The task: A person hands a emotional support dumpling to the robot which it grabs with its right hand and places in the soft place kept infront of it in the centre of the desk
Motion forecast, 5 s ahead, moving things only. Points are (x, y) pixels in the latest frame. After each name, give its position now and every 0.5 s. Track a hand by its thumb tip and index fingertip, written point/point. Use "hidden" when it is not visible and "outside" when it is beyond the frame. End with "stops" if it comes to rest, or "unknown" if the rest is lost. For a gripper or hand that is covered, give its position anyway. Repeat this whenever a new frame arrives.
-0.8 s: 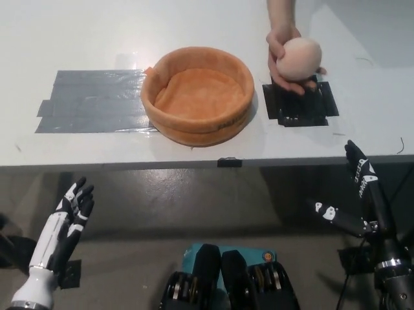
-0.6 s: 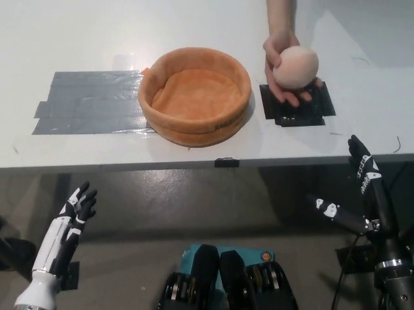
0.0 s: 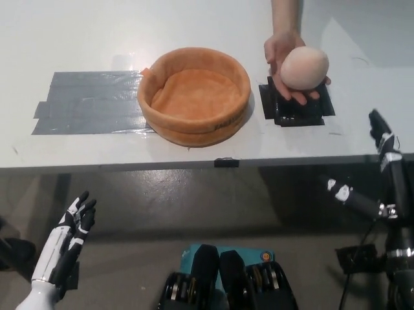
pale plush dumpling: (304, 68) (306, 64) (307, 60) (309, 54) (298, 65) (298, 58) (303, 48) (316, 45) (306, 38) (247, 1) (195, 26)
left robot hand: (92, 211)/(87, 192) (90, 212)/(84, 195) (89, 215)/(82, 196) (91, 217)/(82, 194) (89, 215)/(82, 194) (89, 211)/(82, 190) (88, 207)/(82, 186) (88, 205)/(82, 184) (88, 205)/(82, 184) (88, 204)/(81, 183) (88, 202)/(81, 180)
right robot hand: (320, 178)/(374, 110) (323, 99)/(375, 47) (314, 46)/(354, 0) (281, 74)/(281, 10) (291, 97)/(289, 39) (284, 77)/(290, 31) (283, 54)/(297, 19) (299, 39)/(322, 22) (295, 31)/(321, 28) (234, 9)/(256, 0) (178, 28)/(195, 15)
human hand: (269, 62)/(289, 99) (266, 61)/(291, 95) (264, 58)/(293, 90) (263, 51)/(291, 83) (251, 48)/(264, 93) (250, 45)/(266, 91) (249, 35)/(265, 80) (252, 22)/(267, 53) (257, 23)/(271, 34) outside outside

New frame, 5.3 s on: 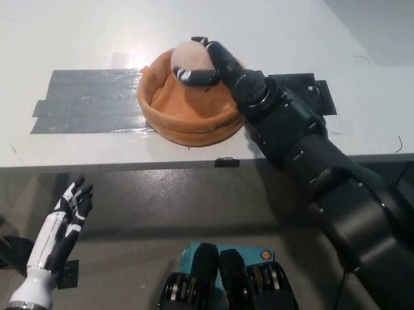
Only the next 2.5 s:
pale plush dumpling: (195, 63) (184, 104) stops
left robot hand: (89, 199)/(82, 178) (90, 192)/(83, 168) (91, 193)/(83, 169) (92, 196)/(84, 173) (94, 215)/(84, 193) (102, 231)/(90, 208)
right robot hand: (174, 70)/(192, 39) (177, 98)/(186, 45) (188, 64)/(207, 13) (221, 110)/(242, 50) (272, 198)/(296, 124) (296, 240)/(328, 176)

